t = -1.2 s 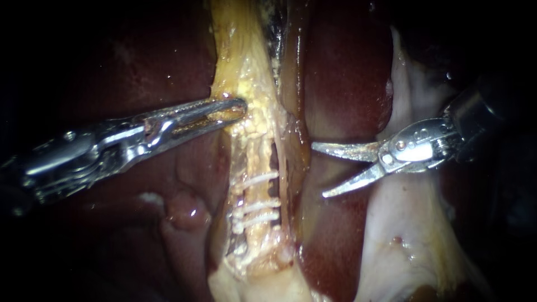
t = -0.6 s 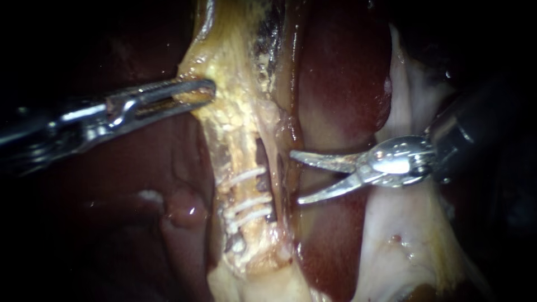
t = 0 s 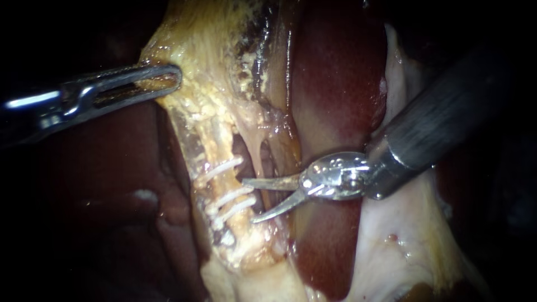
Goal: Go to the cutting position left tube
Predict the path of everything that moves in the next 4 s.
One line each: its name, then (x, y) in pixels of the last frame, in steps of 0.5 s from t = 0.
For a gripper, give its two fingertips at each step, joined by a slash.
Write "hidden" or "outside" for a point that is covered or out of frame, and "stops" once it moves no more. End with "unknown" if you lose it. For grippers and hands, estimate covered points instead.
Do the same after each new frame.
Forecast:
right gripper: (243, 181)/(253, 221) (238, 169)/(237, 203) (229, 179)/(224, 212) (205, 189)/(207, 219) (184, 191)/(196, 218) (197, 187)/(207, 217) (205, 190)/(215, 220) (211, 195)/(220, 224) (180, 202)/(202, 230)

